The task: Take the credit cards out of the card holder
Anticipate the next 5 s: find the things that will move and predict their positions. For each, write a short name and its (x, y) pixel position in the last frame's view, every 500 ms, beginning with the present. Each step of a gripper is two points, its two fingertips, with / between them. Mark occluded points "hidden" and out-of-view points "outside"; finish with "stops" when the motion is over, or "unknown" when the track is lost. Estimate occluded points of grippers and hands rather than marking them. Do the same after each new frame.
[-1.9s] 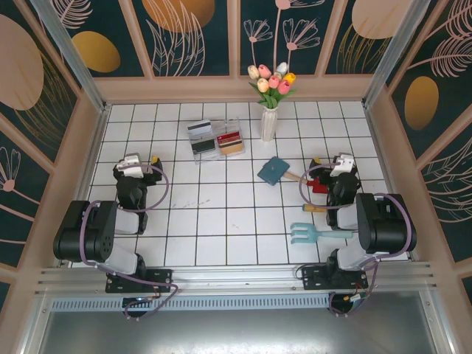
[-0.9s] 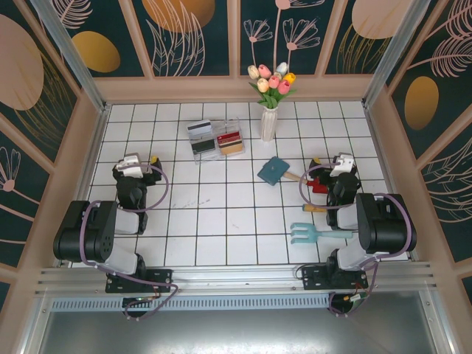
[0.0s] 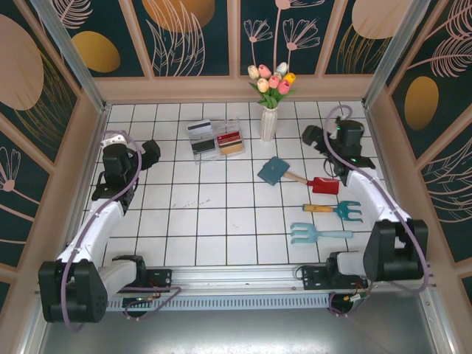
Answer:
blue card holder: (274, 170) (274, 170) (268, 173) (259, 177) (254, 181) (243, 190) (241, 192) (239, 197) (239, 197) (237, 198) (235, 199)
robot's left gripper: (127, 154)/(150, 142) (123, 160)/(146, 146) (123, 161)/(145, 148) (120, 160)/(143, 146) (130, 159)/(152, 147) (158, 171)/(176, 160) (195, 184)/(211, 176) (207, 193)/(222, 185) (217, 203)/(227, 196) (223, 202)/(230, 196) (224, 203)/(230, 197)
robot's right gripper: (303, 141)/(328, 143) (276, 159)/(291, 160) (269, 165)/(283, 165) (254, 170)/(267, 169) (245, 182)/(259, 180) (238, 183)/(252, 180) (243, 179)/(249, 177) (255, 200)/(262, 197) (246, 195)/(252, 193) (240, 199)/(246, 198) (237, 199)/(242, 198)

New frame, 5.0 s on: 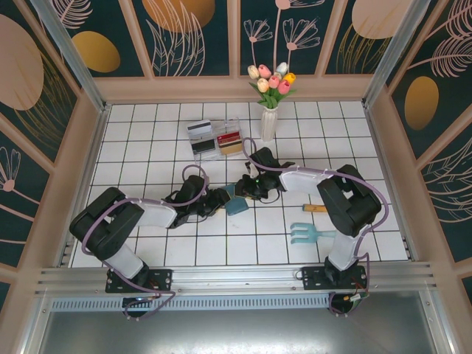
robot's left gripper: (224, 203)/(230, 197) (227, 198)/(229, 197) (228, 197)/(229, 196) (228, 198)/(229, 197) (228, 198)/(229, 197) (226, 196)/(227, 196) (226, 196)/(227, 196) (211, 193)/(227, 185) (198, 183)/(218, 172) (191, 190)/(211, 179) (197, 190)/(216, 179)
robot's right gripper: (236, 199)/(241, 198) (238, 195)/(244, 195) (236, 192)/(246, 189) (234, 199)/(245, 196) (237, 199)/(247, 196) (249, 196)/(258, 194) (246, 195)/(251, 193) (248, 191)/(248, 191) (239, 186)/(239, 186) (230, 181)/(230, 181) (251, 182)/(251, 182)

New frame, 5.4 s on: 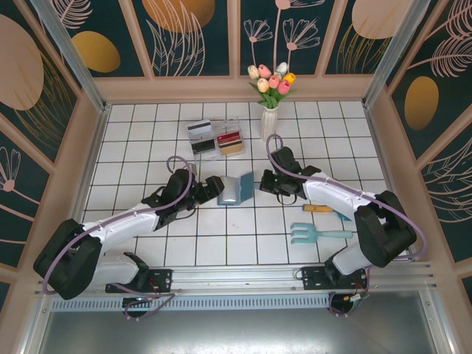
blue card holder: (236, 190) (238, 191) (239, 192) (238, 192) (233, 195) (228, 198) stops
robot's left gripper: (204, 192)/(221, 182) (216, 187)/(228, 181) (222, 184)/(235, 179) (227, 183)/(240, 179) (234, 186)/(235, 186) (231, 197)/(238, 194) (239, 197)/(245, 194) (239, 196)/(244, 194) (241, 196)/(241, 196) (228, 189)/(234, 187) (212, 197)/(220, 194)
robot's right gripper: (264, 189)/(265, 189) (267, 197)/(268, 197) (266, 197)/(266, 197) (265, 195)/(265, 195) (258, 197)/(259, 197) (253, 203)/(253, 202) (256, 196)/(259, 195) (251, 191)/(254, 190) (243, 193)/(243, 192) (243, 196)/(243, 196) (243, 197)/(244, 197)

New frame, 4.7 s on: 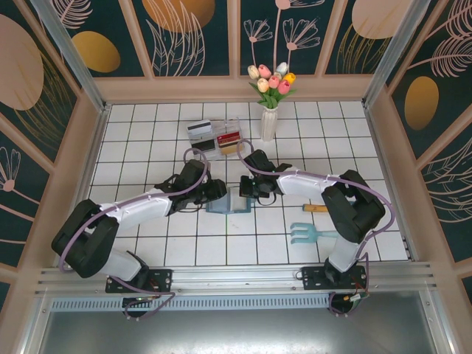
robot's left gripper: (216, 191)/(225, 188) (211, 198)/(219, 195) (214, 200)/(220, 197) (218, 199)/(224, 197) (217, 193)/(224, 190) (218, 199)/(225, 195) (223, 201)/(228, 197) (227, 199)/(232, 196) (234, 198)/(239, 195) (235, 194)/(241, 190) (241, 192)/(245, 190)
robot's right gripper: (243, 196)/(244, 196) (243, 197)/(243, 197) (243, 198)/(243, 198) (242, 201)/(243, 201) (241, 202)/(242, 201) (241, 202)/(242, 201) (241, 201)/(242, 201) (240, 202)/(241, 201) (241, 198)/(245, 197) (246, 187)/(252, 186) (248, 190)/(250, 190)

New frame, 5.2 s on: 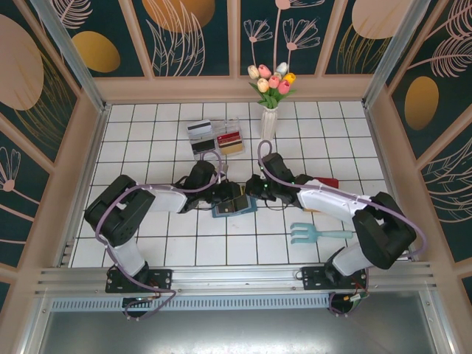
black credit card: (240, 199) (241, 199) (240, 199) (240, 200) (239, 200) (238, 200) (237, 201) (235, 201) (234, 201) (225, 189) (217, 177)
robot's left gripper: (240, 193)/(243, 191) (234, 191)/(237, 190) (233, 197)/(237, 195) (233, 197)/(237, 195) (228, 198)/(233, 195) (228, 197)/(233, 196) (229, 198)/(233, 196) (228, 199)/(230, 198) (226, 198)/(227, 198) (222, 198)/(222, 197) (208, 190)/(208, 190)
robot's right gripper: (247, 194)/(248, 193) (245, 202)/(246, 201) (246, 204)/(248, 204) (246, 205)/(248, 205) (247, 202)/(249, 202) (246, 206)/(249, 205) (245, 206)/(247, 205) (244, 205)/(247, 205) (244, 205)/(246, 205) (244, 205)/(246, 205) (243, 200)/(247, 199)

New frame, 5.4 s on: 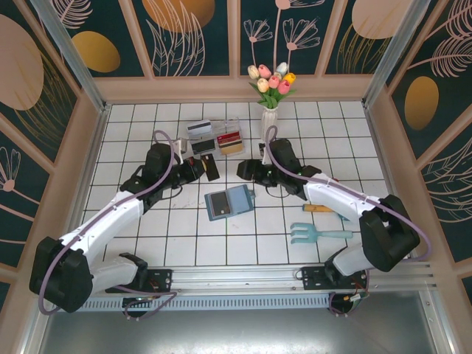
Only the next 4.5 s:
black credit card: (210, 167) (223, 158) (228, 153) (227, 149) (222, 145) (216, 142) (211, 139) (208, 141) (205, 144) (204, 146)
robot's left gripper: (204, 164)/(204, 164) (215, 154)/(216, 154) (219, 150)/(219, 150) (216, 150)/(217, 147) (215, 152)/(215, 149) (218, 152)/(218, 152) (206, 142)/(207, 142) (203, 140)/(204, 140) (206, 142)/(207, 143) (200, 146)/(200, 146)
robot's right gripper: (238, 178)/(249, 176) (233, 163)/(238, 161) (232, 158)/(233, 157) (233, 153)/(233, 153) (226, 152)/(226, 152) (227, 158)/(230, 159) (256, 165)/(274, 164) (265, 169)/(285, 166) (272, 177)/(291, 176) (271, 181)/(289, 180)

